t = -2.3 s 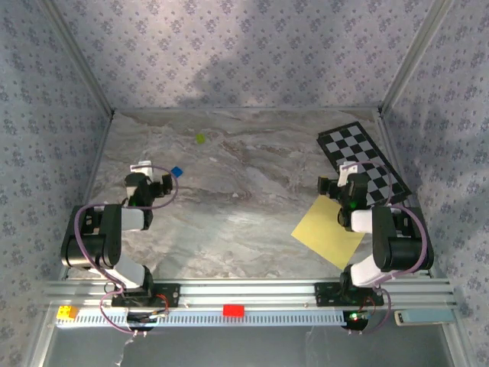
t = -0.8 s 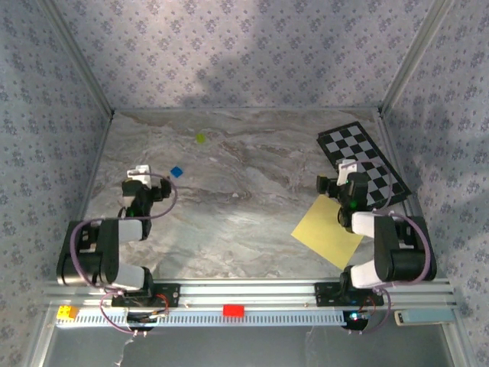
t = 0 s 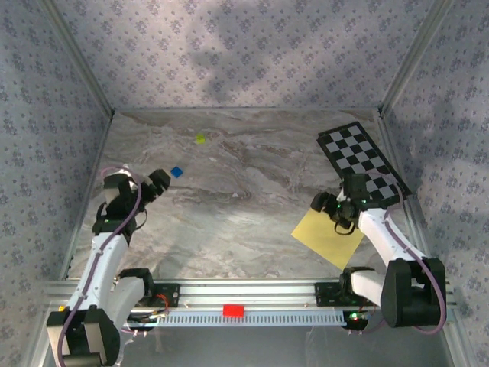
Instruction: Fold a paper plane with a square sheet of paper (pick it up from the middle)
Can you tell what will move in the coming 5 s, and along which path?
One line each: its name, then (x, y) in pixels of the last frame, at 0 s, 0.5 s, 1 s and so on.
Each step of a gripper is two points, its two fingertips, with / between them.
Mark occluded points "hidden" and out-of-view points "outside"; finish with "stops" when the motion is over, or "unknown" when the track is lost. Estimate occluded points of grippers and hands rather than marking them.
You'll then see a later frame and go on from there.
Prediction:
yellow square paper: (330, 231) (322, 226) (267, 216) (260, 217) (244, 220) (235, 221) stops
robot's left gripper: (147, 190)/(165, 175) (164, 204)/(181, 189) (165, 214)/(183, 196) (174, 218)/(192, 201) (180, 218)/(199, 203) (192, 221)/(214, 211) (219, 207)/(243, 204) (225, 215)/(249, 216) (224, 219)/(248, 219) stops
robot's right gripper: (315, 205)/(333, 216) (302, 214)/(318, 222) (248, 210)/(263, 215) (249, 199)/(265, 203) (242, 209)/(257, 214) (242, 199)/(260, 204) (283, 197)/(302, 205) (280, 205)/(298, 213) stops

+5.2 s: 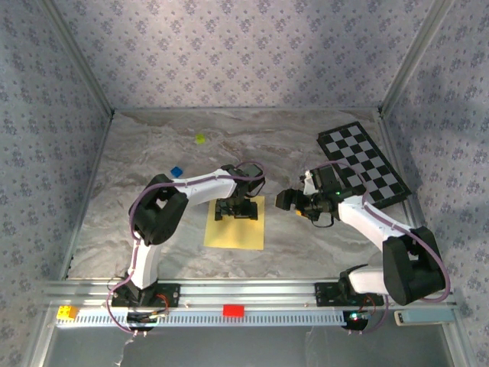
yellow square paper: (235, 221) (236, 221) (251, 208) (262, 203) (258, 209) (254, 213) (249, 214) stops
robot's left gripper: (225, 220)/(249, 220) (230, 219)/(246, 219) (248, 209)/(256, 209) (257, 201)/(264, 197) (251, 211)/(259, 207) (242, 215)/(254, 211) (236, 213)/(247, 210) stops
robot's right gripper: (277, 204)/(296, 212) (277, 204)/(296, 211) (286, 193)/(304, 203) (293, 189)/(308, 204) (284, 192)/(297, 205) (281, 195)/(295, 207) (276, 195)/(290, 207) (267, 202)/(282, 211) (266, 208)/(276, 213) (258, 214)/(259, 215) (258, 219)/(259, 219)

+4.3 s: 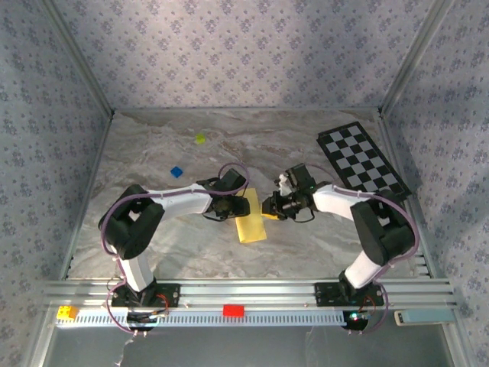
robot's right gripper: (261, 213)/(264, 215) (258, 218)/(259, 219) (260, 221)/(260, 221) (261, 222)/(261, 222) (260, 220)/(262, 221) (285, 200)/(288, 202) (287, 205)/(290, 207) (285, 208)/(288, 210) (283, 211)/(286, 214) stops

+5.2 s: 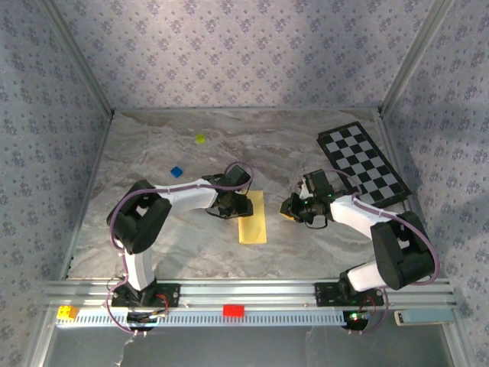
robot's left gripper: (238, 216)/(248, 214) (238, 216)/(248, 214) (238, 216)/(248, 215) (238, 216)/(248, 215) (233, 214)/(247, 212) (250, 207)/(251, 207) (251, 211)/(251, 211) (246, 218)/(246, 218) (251, 213)/(251, 213) (248, 223)/(248, 223) (250, 222)/(250, 222)
robot's right gripper: (281, 212)/(284, 214) (277, 213)/(279, 215) (263, 215)/(264, 215) (257, 216)/(257, 216) (260, 213)/(260, 213) stops

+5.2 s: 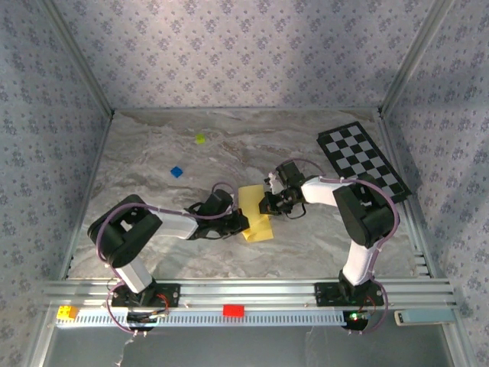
robot's left gripper: (249, 226)/(249, 226) (249, 229)/(249, 229) (249, 231)/(249, 231) (247, 231)/(247, 231) (251, 232)/(251, 232) (248, 241)/(248, 241) (246, 233)/(246, 233) (248, 204)/(248, 204) (244, 212)/(244, 212) (246, 204)/(246, 204) (244, 205)/(244, 205)

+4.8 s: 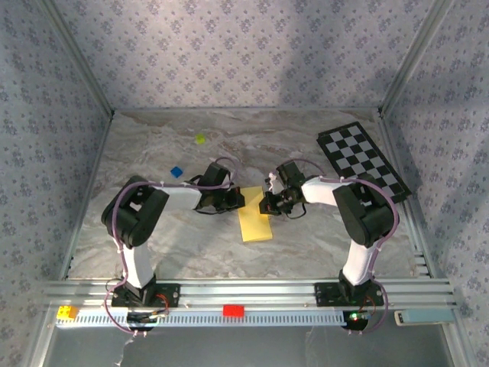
robot's left gripper: (244, 205)/(244, 205) (243, 199)/(243, 199) (242, 198)/(242, 198) (245, 192)/(245, 192) (242, 194)/(242, 194) (237, 190)/(237, 190) (237, 182)/(237, 182) (243, 202)/(243, 202) (243, 198)/(244, 197) (247, 219)/(248, 219) (246, 218)/(247, 218)

